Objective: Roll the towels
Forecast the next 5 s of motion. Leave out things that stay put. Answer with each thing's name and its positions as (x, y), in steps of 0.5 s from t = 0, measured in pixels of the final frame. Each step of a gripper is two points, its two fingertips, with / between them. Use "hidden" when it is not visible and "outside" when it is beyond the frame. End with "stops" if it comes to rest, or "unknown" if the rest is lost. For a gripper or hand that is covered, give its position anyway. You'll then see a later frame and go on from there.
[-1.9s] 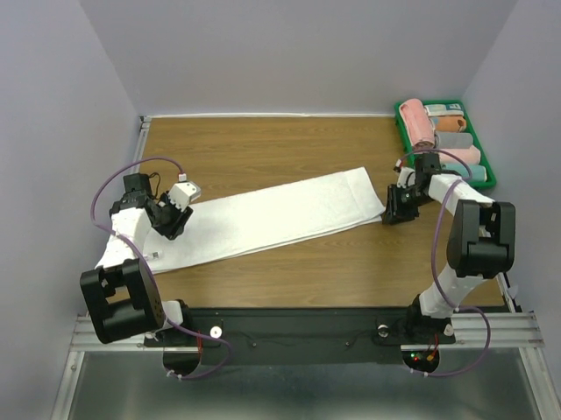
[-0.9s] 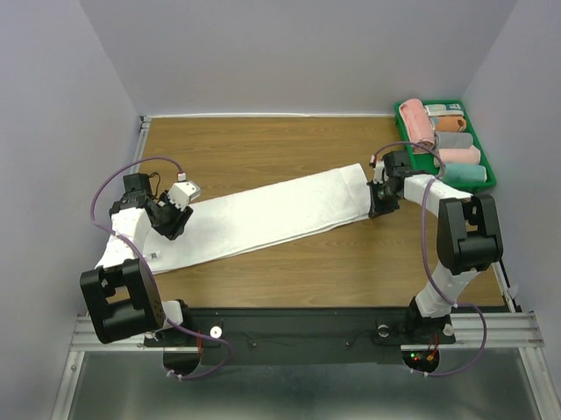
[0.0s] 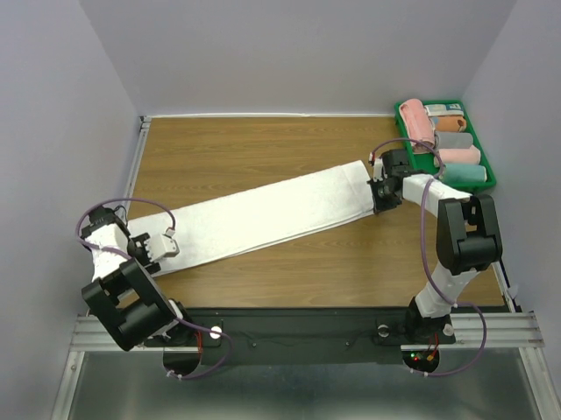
robot's left gripper: (130, 263)/(135, 281) (132, 261)/(136, 279) (136, 263)/(138, 277) (137, 262)/(139, 279) (136, 270)/(136, 270) (130, 275)/(130, 276) (128, 277)/(128, 278) (127, 278)/(128, 279) (125, 275)/(127, 282) (126, 252)/(133, 275) (129, 240)/(141, 260)
robot's right gripper: (380, 209)/(380, 209) (380, 209)/(380, 209) (380, 208)/(380, 208) (381, 208)/(381, 208) (381, 208)/(381, 208) (382, 208)/(382, 208) (382, 208)/(382, 208) (382, 208)/(382, 208) (382, 208)/(383, 208) (383, 202)/(394, 199) (374, 206)/(383, 206)

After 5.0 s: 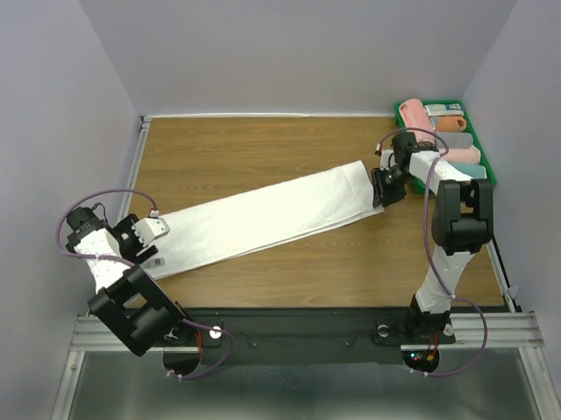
white towel: (251, 220) (251, 220) (251, 220) (253, 220) (254, 220) (260, 220) (274, 203) (278, 211) (276, 216) (270, 217) (267, 217)
robot's left gripper: (129, 240)/(141, 260) (132, 240)/(145, 260) (133, 241)/(144, 259) (128, 237)/(141, 255) (151, 228)/(162, 238) (157, 237)/(165, 239) (190, 156)/(198, 160) (198, 156)/(209, 161) (225, 183)/(233, 187) (275, 193)/(283, 208) (326, 276)/(331, 291)
robot's right gripper: (374, 206)/(383, 206) (378, 205)/(387, 205) (384, 201)/(384, 201) (388, 215)/(388, 215) (376, 168)/(384, 167) (342, 195)/(348, 193) (337, 230)/(343, 227) (340, 237)/(345, 234) (345, 243)/(350, 240) (330, 256)/(343, 254) (378, 197)/(396, 207)

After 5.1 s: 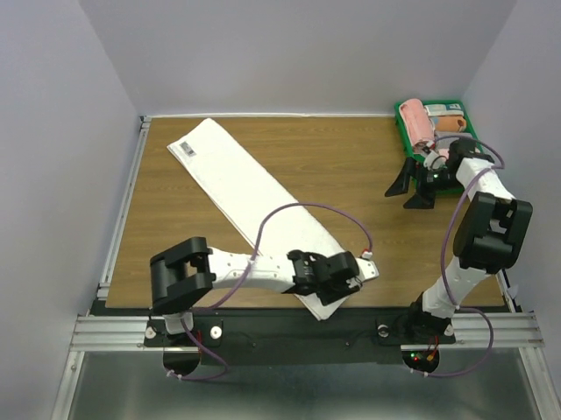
white towel: (267, 217) (267, 217) (267, 217) (276, 225) (270, 217) (263, 210) stops
robot's left gripper: (330, 281)/(336, 296) (346, 284)/(353, 298) (347, 287)/(347, 287) (353, 295)/(353, 295) (328, 241)/(328, 241) (293, 218)/(293, 218) (284, 211)/(284, 211) (279, 216)/(279, 217) (250, 190)/(259, 197) (236, 182)/(242, 185) (242, 176)/(246, 177)
robot's right gripper: (385, 195)/(402, 206) (386, 200)/(403, 212) (387, 200)/(404, 212) (388, 202)/(404, 213) (386, 204)/(403, 215) (386, 205)/(402, 216) (386, 205)/(402, 216) (385, 206)/(400, 218) (363, 226)/(375, 231) (332, 242)/(342, 243) (315, 259)/(322, 262)

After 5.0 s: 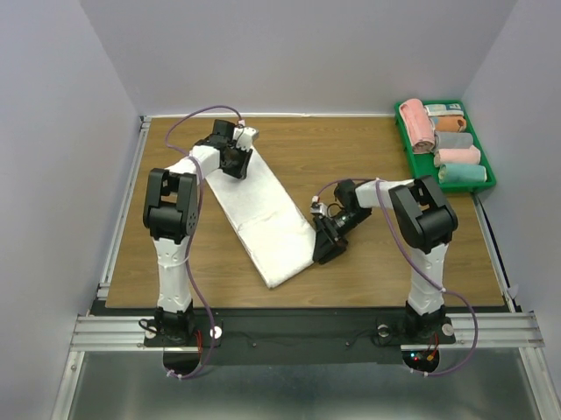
white towel: (259, 208) (267, 206) (275, 204) (278, 203) (278, 204) (279, 204) (279, 204) (279, 204) (280, 208) (282, 219) (282, 212)
robot's left gripper: (243, 175)/(248, 177) (280, 165)/(285, 169) (242, 126)/(263, 141) (239, 191)/(249, 201) (259, 227)/(264, 230) (249, 196)/(260, 213) (261, 255)/(259, 280) (267, 265)/(264, 278) (271, 278)/(271, 278) (274, 285)/(274, 285) (273, 255)/(273, 255)
robot's right gripper: (314, 261)/(321, 264) (308, 269)/(316, 272) (327, 240)/(338, 236) (289, 237)/(296, 234) (297, 271)/(302, 269) (294, 254)/(299, 250) (279, 244)/(286, 242) (279, 247)/(286, 245) (283, 255)/(289, 253) (276, 226)/(281, 223) (280, 239)/(284, 237)

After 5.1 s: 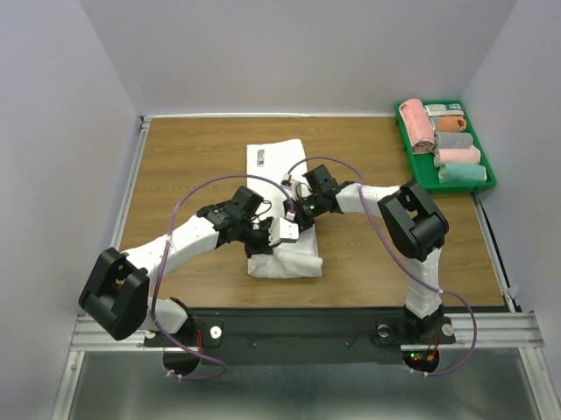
white towel: (281, 211) (282, 207) (282, 204) (283, 203) (283, 201) (280, 199) (280, 199) (280, 199) (280, 200) (281, 206) (284, 206)
robot's left gripper: (272, 251)/(272, 251) (270, 241)/(270, 241) (271, 238)/(271, 238) (273, 236)/(273, 236) (272, 234)/(272, 234) (253, 218)/(254, 223) (254, 208)/(255, 228) (272, 238)/(269, 264) (274, 242)/(273, 250) (279, 257)/(278, 264) (280, 257)/(279, 262)
robot's right gripper: (280, 239)/(284, 237) (280, 239)/(285, 237) (290, 224)/(301, 218) (292, 234)/(302, 227) (296, 236)/(302, 231) (299, 236)/(300, 235) (298, 237)/(300, 236) (297, 237)/(299, 236) (297, 237)/(298, 236) (308, 224)/(321, 215) (333, 214)/(347, 197)

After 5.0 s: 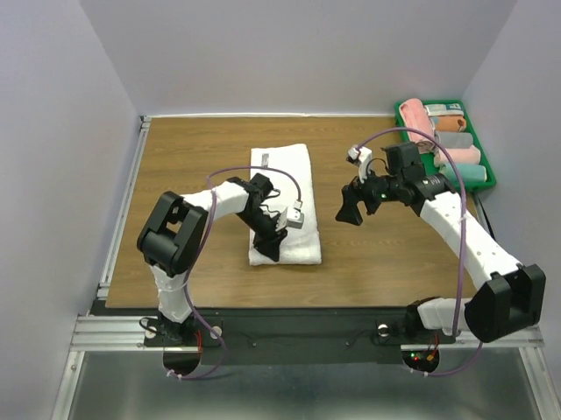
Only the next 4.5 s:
white towel: (284, 207) (282, 207) (281, 207) (280, 207) (278, 209) (277, 213) (275, 214) (274, 214) (277, 210) (279, 205)
robot's left gripper: (280, 257)/(280, 261) (282, 255)/(282, 257) (281, 255)/(282, 256) (277, 254)/(278, 258) (257, 231)/(258, 242) (231, 209)/(237, 231) (263, 246)/(260, 270) (267, 248)/(264, 264) (273, 246)/(271, 258) (274, 243)/(272, 253)
robot's right gripper: (335, 217)/(349, 199) (318, 254)/(325, 231) (293, 262)/(295, 245) (292, 252)/(293, 251) (290, 255)/(290, 254) (286, 260)/(287, 259) (284, 258)/(285, 258) (282, 259)/(283, 259) (290, 241)/(295, 241) (325, 207)/(339, 189)

